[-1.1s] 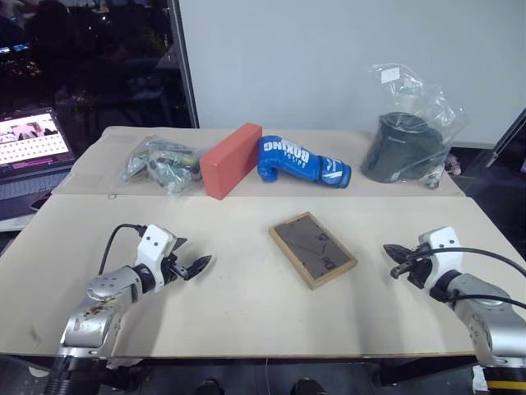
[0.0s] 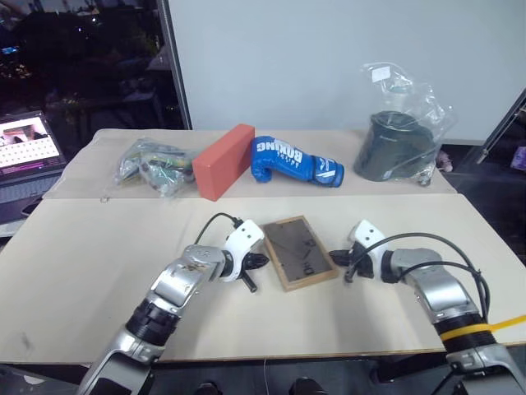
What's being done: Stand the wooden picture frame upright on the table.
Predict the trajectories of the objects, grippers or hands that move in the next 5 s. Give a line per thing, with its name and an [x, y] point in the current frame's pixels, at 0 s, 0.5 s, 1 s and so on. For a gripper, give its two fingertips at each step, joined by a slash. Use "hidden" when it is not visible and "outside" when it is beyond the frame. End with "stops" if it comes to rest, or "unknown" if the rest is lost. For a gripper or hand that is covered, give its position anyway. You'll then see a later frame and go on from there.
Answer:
wooden picture frame: [298, 252] [269, 256] [273, 257] [276, 257] [277, 258] [277, 254] [272, 249] [271, 245] [256, 233] [268, 250] [275, 239]
left gripper: [268, 258]/[270, 260] [233, 272]/[233, 274] [250, 272]/[253, 272] [271, 274]/[277, 272] [284, 276]/[288, 275] [274, 277]/[277, 276] [265, 275]/[267, 273] [263, 270]/[265, 269] [246, 257]/[248, 255] [256, 269]/[259, 267] [262, 258]/[265, 256]
right gripper: [329, 252]/[328, 253] [297, 267]/[296, 269] [304, 264]/[303, 265] [305, 260]/[304, 262] [303, 258]/[302, 259] [296, 247]/[293, 256] [279, 222]/[272, 246] [289, 241]/[275, 278] [330, 217]/[319, 253] [301, 192]/[288, 229] [294, 198]/[294, 207]

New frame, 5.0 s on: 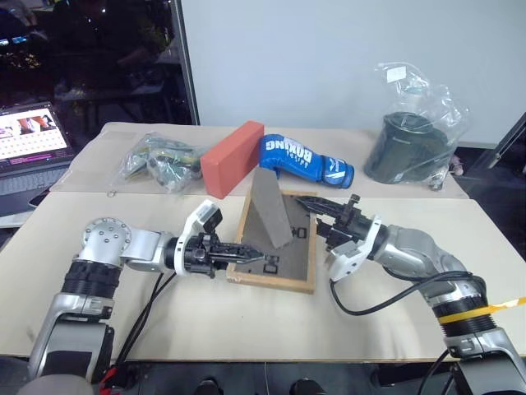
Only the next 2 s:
wooden picture frame: [275, 239] [284, 222] [294, 210] [290, 227] [293, 231]
left gripper: [262, 258]/[265, 256] [240, 244]/[248, 247] [226, 232]/[237, 254] [222, 244]/[233, 265] [217, 234]/[233, 254]
right gripper: [294, 198]/[294, 207] [293, 218]/[292, 223] [290, 238]/[288, 242] [291, 258]/[287, 265] [312, 271]/[302, 292]

